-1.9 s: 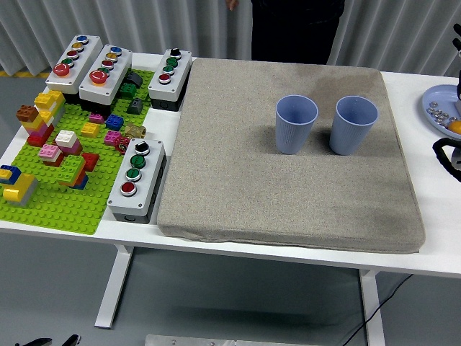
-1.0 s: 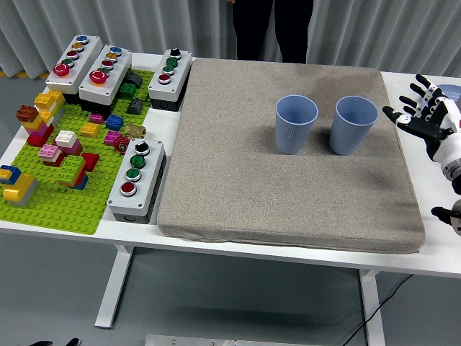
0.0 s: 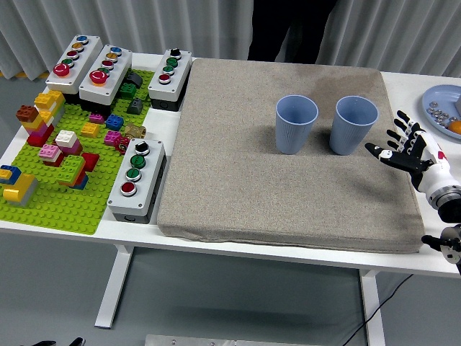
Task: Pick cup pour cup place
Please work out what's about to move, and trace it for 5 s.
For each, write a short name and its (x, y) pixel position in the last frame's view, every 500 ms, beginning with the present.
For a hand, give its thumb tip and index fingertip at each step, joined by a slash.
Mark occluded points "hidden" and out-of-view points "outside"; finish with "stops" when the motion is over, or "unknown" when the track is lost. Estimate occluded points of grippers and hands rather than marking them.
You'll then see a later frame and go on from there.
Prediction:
right robot hand: (366, 145)/(398, 112) (360, 153)/(396, 123) (357, 152)/(394, 123) (352, 149)/(388, 120) (352, 144)/(388, 115) (351, 140)/(385, 112) (346, 137)/(380, 109) (343, 136)/(376, 107) (343, 138)/(375, 110) (341, 135)/(373, 108) (338, 136)/(370, 110)

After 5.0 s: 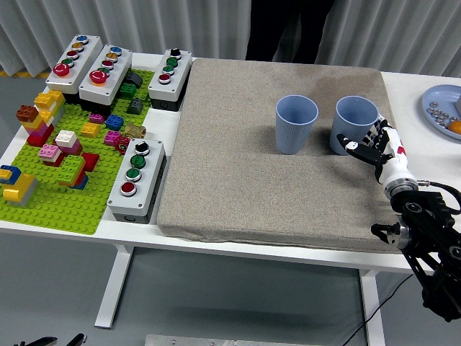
blue plastic cup: (354, 125) (354, 125) (354, 125) (353, 125) (349, 126) (350, 119) (351, 111) (350, 97) (342, 92) (333, 89) (333, 86)
right robot hand: (338, 136)/(370, 110) (336, 133)/(367, 109) (335, 129)/(366, 106) (333, 128)/(362, 107) (329, 130)/(357, 108) (330, 125)/(358, 101) (331, 120)/(359, 90) (331, 110)/(357, 76) (326, 110)/(347, 72) (319, 110)/(335, 68) (319, 108)/(332, 63)

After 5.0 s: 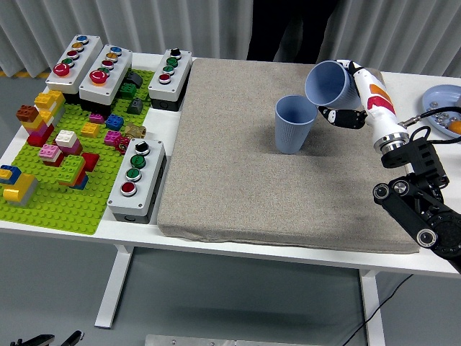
blue plastic cup: (333, 86) (336, 79) (334, 81) (334, 81) (333, 81) (333, 82) (333, 83) (333, 82) (333, 80) stops
right robot hand: (319, 108)/(332, 63) (323, 103)/(332, 56) (321, 105)/(328, 58) (321, 105)/(326, 58) (321, 105)/(323, 57) (321, 106)/(321, 58) (322, 107)/(319, 59) (324, 105)/(318, 58) (325, 103)/(317, 56) (329, 100)/(318, 53) (329, 100)/(319, 54)

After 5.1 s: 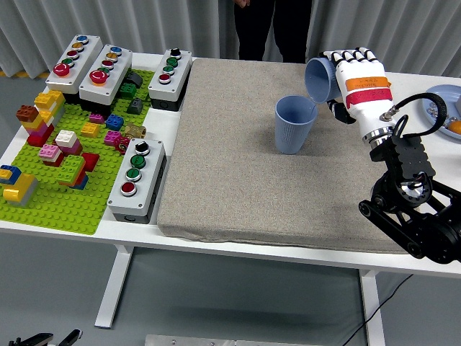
blue plastic cup: (336, 78) (340, 77) (353, 95) (351, 124) (354, 129) (349, 127) stops
right robot hand: (328, 100)/(319, 54) (326, 99)/(334, 52) (333, 105)/(360, 72) (331, 126)/(359, 104) (333, 136)/(362, 113) (329, 134)/(358, 109) (329, 134)/(358, 109) (328, 136)/(357, 109) (327, 138)/(357, 110) (326, 141)/(357, 112) (331, 143)/(362, 111)
human hand: (249, 5)/(243, 7) (240, 15)/(235, 17) (274, 31)/(267, 34) (276, 49)/(269, 50) (266, 40)/(261, 40) (249, 17)/(244, 17) (251, 10)/(246, 10) (267, 12)/(262, 13) stops

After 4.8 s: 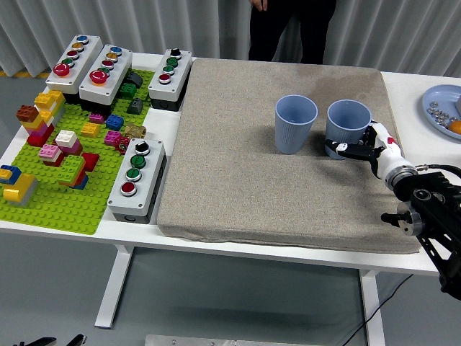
right robot hand: (326, 141)/(359, 110) (338, 146)/(367, 112) (355, 148)/(383, 113) (371, 132)/(404, 97) (411, 51)/(452, 18) (440, 15)/(458, 12) (458, 21)/(456, 10) (460, 24)/(455, 12) (460, 29)/(459, 8) (460, 29)/(457, 13) (460, 29)/(457, 18)
human hand: (266, 10)/(261, 11) (266, 11)/(261, 11) (266, 11)/(261, 12) (267, 11)/(262, 12) (268, 11)/(263, 12) (269, 11)/(264, 12) (270, 11)/(265, 12) (271, 11)/(266, 12) (271, 11)/(266, 12) (274, 10)/(269, 12) (275, 9)/(270, 12)

